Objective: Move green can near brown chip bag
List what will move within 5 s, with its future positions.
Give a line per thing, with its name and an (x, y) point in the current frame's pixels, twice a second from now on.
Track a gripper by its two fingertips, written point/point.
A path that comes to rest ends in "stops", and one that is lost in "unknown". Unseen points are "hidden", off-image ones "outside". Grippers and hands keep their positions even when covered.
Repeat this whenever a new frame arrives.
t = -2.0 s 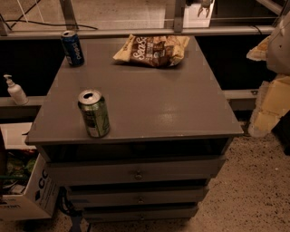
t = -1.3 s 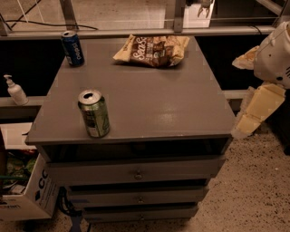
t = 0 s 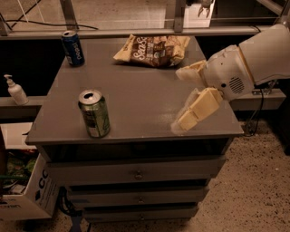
green can: (94, 114) (94, 114) (94, 114) (94, 114) (94, 114) (91, 116) (88, 117) (104, 110) (133, 94) (140, 87) (148, 80)
robot gripper: (175, 130)/(178, 73) (160, 133)/(164, 79) (136, 133)/(144, 82) (116, 137)/(126, 85) (97, 141)/(107, 86) (80, 132)/(93, 93) (72, 127)/(88, 97) (88, 115)/(102, 91) (118, 97)/(132, 77) (126, 89)/(140, 70) (134, 82)/(149, 64)

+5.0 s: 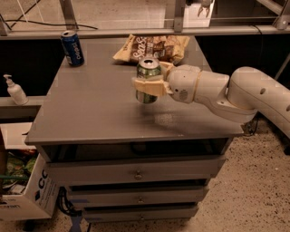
green can: (148, 80) (153, 65) (165, 54) (179, 46) (186, 47) (183, 51) (176, 55) (173, 55) stops
robot gripper: (134, 82)/(149, 64) (139, 66)/(154, 50) (151, 55)/(166, 40) (166, 47)/(180, 32) (173, 48)/(188, 34) (170, 51)/(185, 37) (164, 53)/(178, 42) (162, 53)/(176, 43) (161, 53)/(176, 43) (159, 53)/(177, 43) (154, 59)/(183, 43)

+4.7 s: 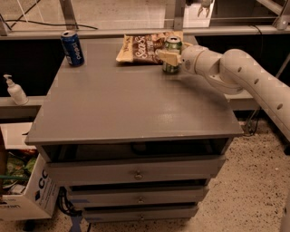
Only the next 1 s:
robot gripper: (157, 53)/(178, 43) (155, 60)/(186, 42) (160, 61)/(196, 39)

